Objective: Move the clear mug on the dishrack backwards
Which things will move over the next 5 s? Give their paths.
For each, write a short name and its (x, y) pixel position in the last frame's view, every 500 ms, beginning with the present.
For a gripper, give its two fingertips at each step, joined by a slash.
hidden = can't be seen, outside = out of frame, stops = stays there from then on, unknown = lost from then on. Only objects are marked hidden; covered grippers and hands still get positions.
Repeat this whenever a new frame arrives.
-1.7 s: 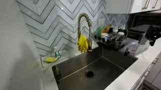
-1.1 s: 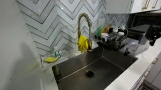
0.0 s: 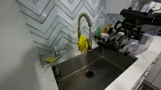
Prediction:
gripper: (128, 40)/(116, 36) (128, 39)/(116, 35) (120, 43)/(111, 38) (117, 44)/(108, 40) (117, 44)/(108, 40) (116, 46)/(107, 43) (118, 46)/(109, 43) (117, 46)/(109, 44) (116, 46)/(109, 44) (117, 43)/(110, 41) (117, 42)/(110, 40)

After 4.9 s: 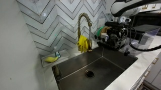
clear mug: (113, 41) (113, 43) (113, 44) (112, 45) (112, 45) (111, 43) (110, 41) (110, 40) (108, 41) (108, 42) (107, 44)
gripper: (117, 42)/(110, 40) (117, 44)/(110, 42) (117, 46)/(109, 44) (117, 46)/(109, 44) (116, 46)/(109, 44) (116, 42)/(109, 40) (116, 38)/(108, 36) (114, 38)/(107, 36) (111, 40)/(105, 38) (111, 42)/(104, 40) (111, 44)/(104, 42)

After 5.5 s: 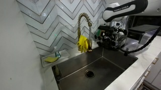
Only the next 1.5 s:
gripper: (111, 43)/(104, 41) (112, 38)/(103, 36) (121, 34)/(110, 33) (128, 30)/(116, 32)

